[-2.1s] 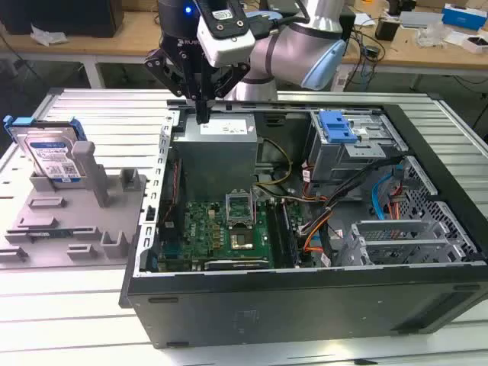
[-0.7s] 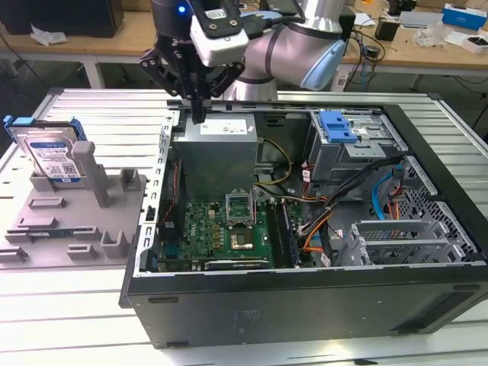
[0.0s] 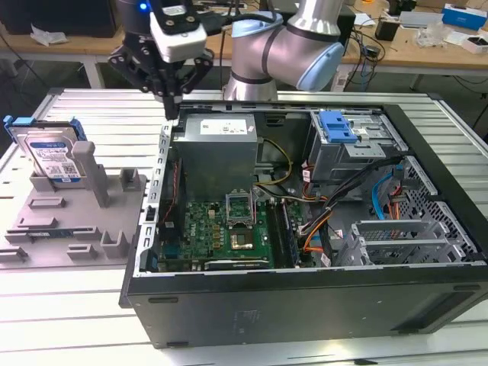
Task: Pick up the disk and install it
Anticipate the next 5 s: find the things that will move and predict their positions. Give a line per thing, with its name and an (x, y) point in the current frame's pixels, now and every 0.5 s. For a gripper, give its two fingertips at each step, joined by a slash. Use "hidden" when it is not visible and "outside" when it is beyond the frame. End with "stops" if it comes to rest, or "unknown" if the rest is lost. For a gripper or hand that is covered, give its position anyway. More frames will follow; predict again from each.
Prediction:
gripper: (177, 116)/(177, 116) (158, 114)/(158, 114) (141, 113)/(141, 113) (125, 113)/(125, 113) (111, 112)/(110, 112) (95, 111)/(95, 111) (83, 110)/(83, 110) (69, 109)/(69, 109) (52, 108)/(52, 108) (45, 107)/(45, 107) (45, 107)/(44, 107)

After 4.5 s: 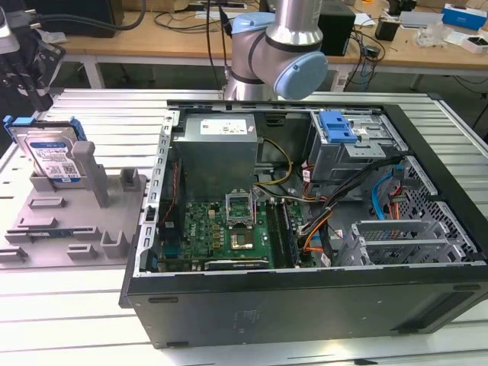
gripper: (45, 107)/(45, 107) (45, 107)/(44, 107) (45, 107)/(44, 107) (45, 107)/(44, 107) (44, 107)/(44, 107) (44, 107)/(44, 107) (44, 107)/(44, 107) (44, 107)/(44, 107) (48, 106)/(39, 109) (56, 102)/(30, 111) (55, 102)/(30, 112)

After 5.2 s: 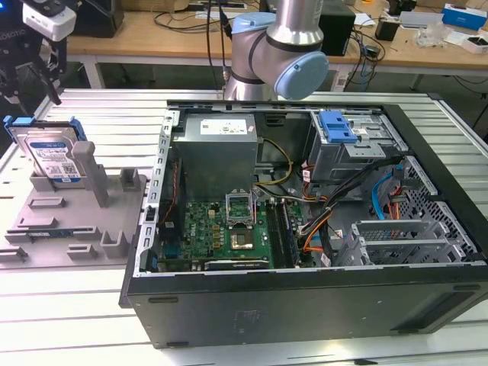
gripper: (55, 102)/(30, 112) (53, 103)/(29, 114) (52, 103)/(30, 115) (52, 103)/(32, 116) (52, 103)/(34, 117) (52, 104)/(36, 117) (53, 102)/(39, 116) (55, 98)/(41, 111) (55, 98)/(41, 111) (54, 97)/(43, 110) (46, 98)/(34, 111)

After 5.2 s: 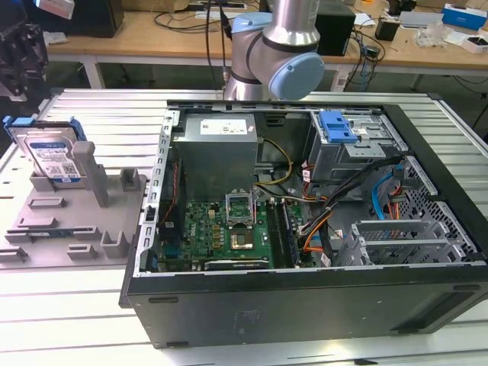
gripper: (43, 98)/(31, 111) (37, 99)/(25, 113) (32, 102)/(20, 115) (29, 104)/(18, 118) (29, 106)/(19, 120) (30, 108)/(20, 122) (30, 109)/(21, 122) (30, 109)/(21, 123) stops

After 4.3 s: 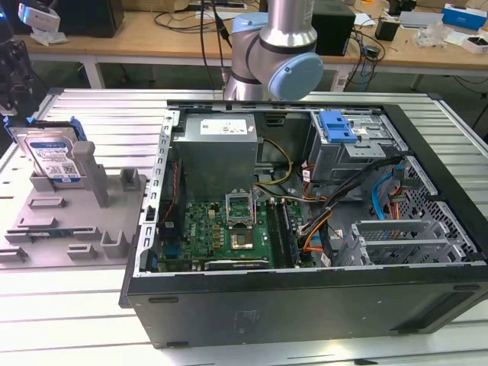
gripper: (31, 111)/(22, 124) (31, 112)/(22, 126) (32, 114)/(22, 127) (33, 116)/(24, 130) (34, 118)/(25, 132) (34, 120)/(25, 133) (35, 121)/(26, 135) (35, 123)/(27, 136) (36, 124)/(27, 137) stops

